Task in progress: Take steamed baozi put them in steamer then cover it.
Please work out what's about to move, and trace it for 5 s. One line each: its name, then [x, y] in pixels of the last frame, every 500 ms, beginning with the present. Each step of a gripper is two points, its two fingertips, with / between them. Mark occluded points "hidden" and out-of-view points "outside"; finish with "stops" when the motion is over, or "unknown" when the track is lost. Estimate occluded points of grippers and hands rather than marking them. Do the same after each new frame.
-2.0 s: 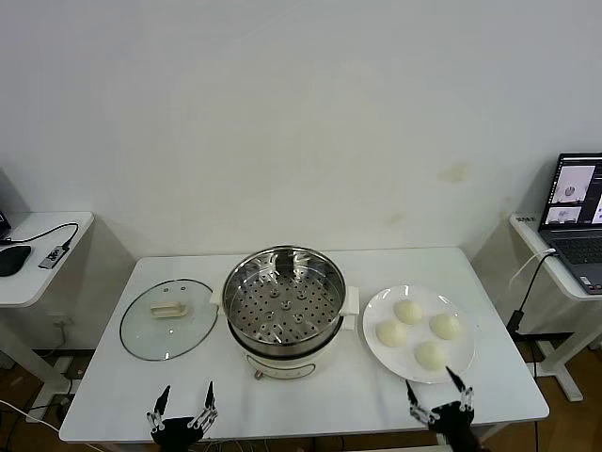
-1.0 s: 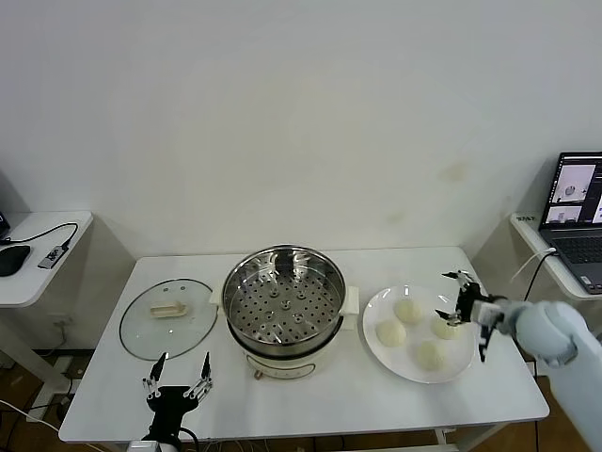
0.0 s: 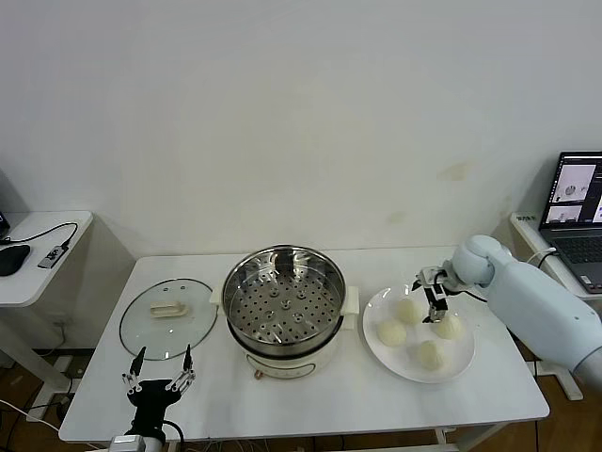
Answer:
white baozi: [408, 312] [408, 312] [408, 312] [408, 311] [393, 295] [368, 268] [343, 242] [293, 262] [285, 271] [283, 277] [283, 278]
right gripper: [422, 321]/[412, 290] [420, 324]/[409, 295] [415, 324]/[408, 298] [415, 321]/[409, 298] [400, 304]/[394, 282] [376, 277]/[368, 254] [352, 250]/[341, 227] [306, 266]/[285, 249] [304, 275]/[277, 256] [308, 276]/[266, 256] [323, 267]/[286, 244]

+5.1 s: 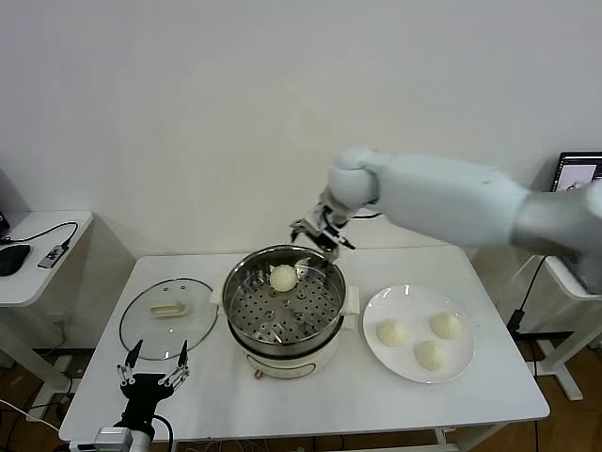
white baozi: [391, 332] [391, 332] [391, 332] [391, 332] [391, 332] [391, 332] [393, 322] [379, 285] [334, 256] [275, 271] [253, 290]
left gripper: [142, 339]/[186, 339] [138, 335]/[183, 336] [134, 335]/[179, 336] [131, 334]/[176, 335] [129, 334]/[174, 335] [129, 334]/[175, 335] [130, 333]/[175, 334] [130, 331]/[175, 331] [128, 329]/[174, 330] stops
right gripper: [326, 265]/[292, 241] [382, 290]/[364, 256] [410, 319]/[395, 284] [406, 338]/[393, 304] [399, 344]/[388, 312] [395, 344]/[386, 316] [395, 334]/[388, 310] [382, 297]/[375, 272] [338, 269]/[333, 241] [280, 284]/[275, 257] [266, 299]/[262, 270]

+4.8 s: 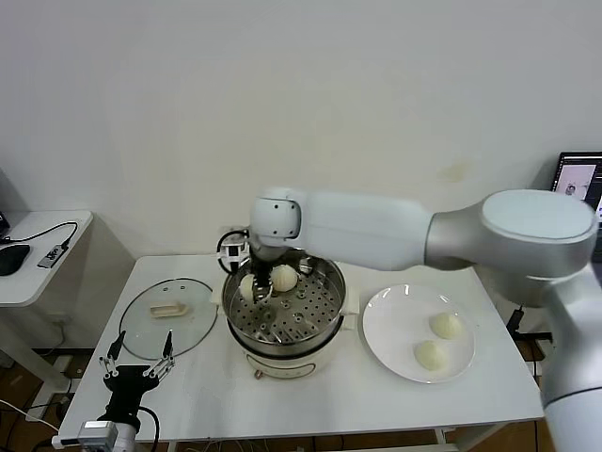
white baozi: [253, 288] [252, 293] [251, 298] stops
white baozi: [431, 355] [431, 355] [431, 355] [431, 355] [431, 355] [431, 355] [431, 355] [431, 355] [431, 353] [427, 315] [384, 255]
right gripper: [257, 301]/[254, 274] [281, 294]/[273, 264] [305, 287]/[292, 254] [364, 294]/[345, 260] [433, 323]/[415, 287] [443, 353]/[428, 316] [436, 369]/[424, 333] [435, 370]/[424, 339] [434, 365]/[425, 339] [430, 329]/[422, 302] [388, 268]/[379, 241]

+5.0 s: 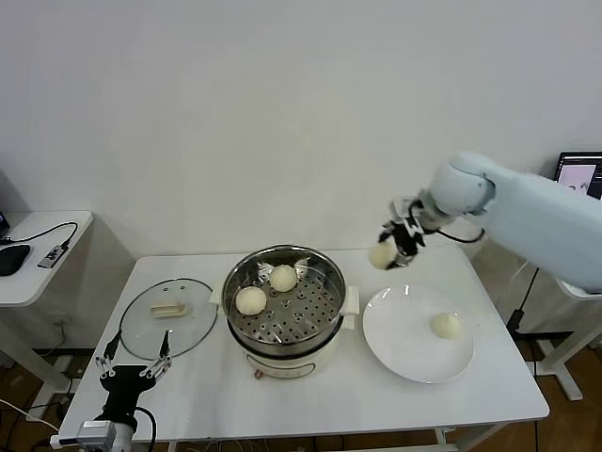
white baozi: [384, 255] [309, 267] [286, 306] [281, 321] [279, 327] stops
left gripper: [121, 330]/[167, 330] [113, 329]/[160, 328] [112, 328]/[159, 326] [111, 330]/[158, 328] [109, 329]/[157, 328] [111, 327]/[159, 327] [114, 328]/[160, 327] [114, 330]/[160, 330] stops
right gripper: [388, 268]/[379, 241] [320, 280]/[302, 252] [301, 315]/[274, 295] [302, 325]/[264, 307] [305, 322]/[263, 305] [345, 296]/[317, 269] [397, 291]/[379, 257] [440, 314]/[426, 279] [447, 328]/[434, 295] [451, 337]/[441, 307] [450, 336]/[442, 313]

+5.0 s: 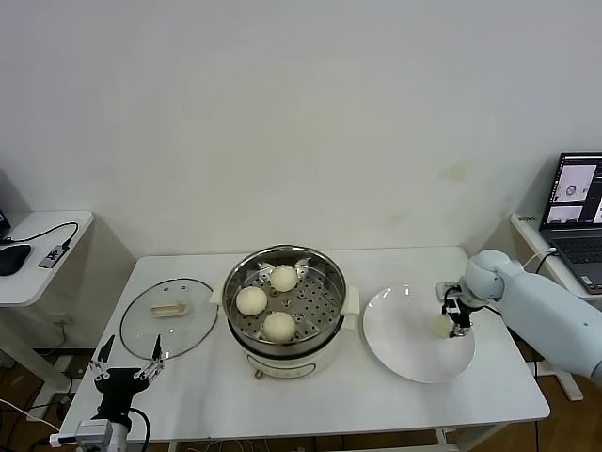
white baozi: [445, 326] [450, 319] [427, 275] [352, 256] [318, 280] [316, 294] [314, 301] stops
left gripper: [114, 334]/[160, 334] [114, 331]/[159, 331] [122, 324]/[168, 325] [123, 320]/[168, 321] [117, 319]/[164, 319] [119, 320]/[165, 320] [119, 321]/[165, 321] [115, 321]/[162, 321] [112, 326]/[159, 325] [108, 327]/[155, 330] [103, 326]/[137, 344]
right gripper: [450, 336]/[442, 313] [453, 329]/[447, 307] [430, 285]/[424, 263] [356, 268]/[353, 242] [321, 291]/[319, 265] [319, 305]/[318, 279] [316, 314]/[314, 281] [321, 302]/[318, 264] [324, 281]/[329, 234] [345, 251]/[376, 224] [438, 288]/[481, 278]

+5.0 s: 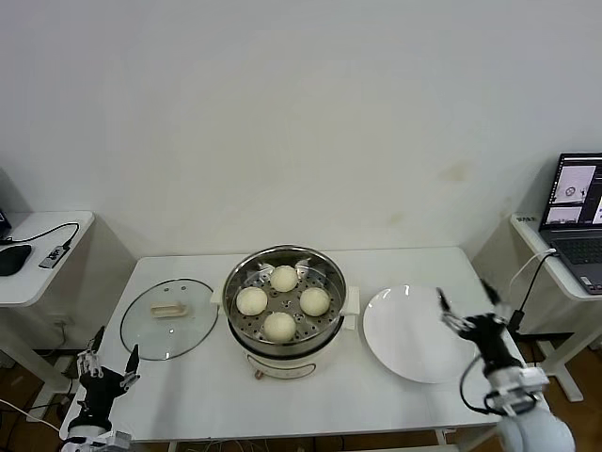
glass lid with cream handle: [168, 319] [168, 319] [168, 319] [168, 319] [165, 319] [161, 319] [157, 319] [125, 309] [131, 298] [195, 291] [254, 289]
left gripper: [103, 326]/[137, 344] [141, 313]/[155, 334] [160, 294]/[167, 316] [162, 282]/[167, 307] [160, 284]/[164, 306] [159, 287]/[161, 305] [157, 289]/[157, 304] [121, 274]/[122, 291] [125, 260]/[125, 278] [190, 250]/[190, 269] [249, 248]/[249, 267]
right gripper: [438, 288]/[481, 278] [496, 322]/[545, 325] [514, 341]/[565, 347] [508, 352]/[561, 357] [504, 353]/[556, 358] [499, 354]/[551, 358] [495, 355]/[546, 359] [478, 353]/[527, 353] [463, 352]/[510, 349] [452, 352]/[499, 350] [448, 358]/[492, 356]

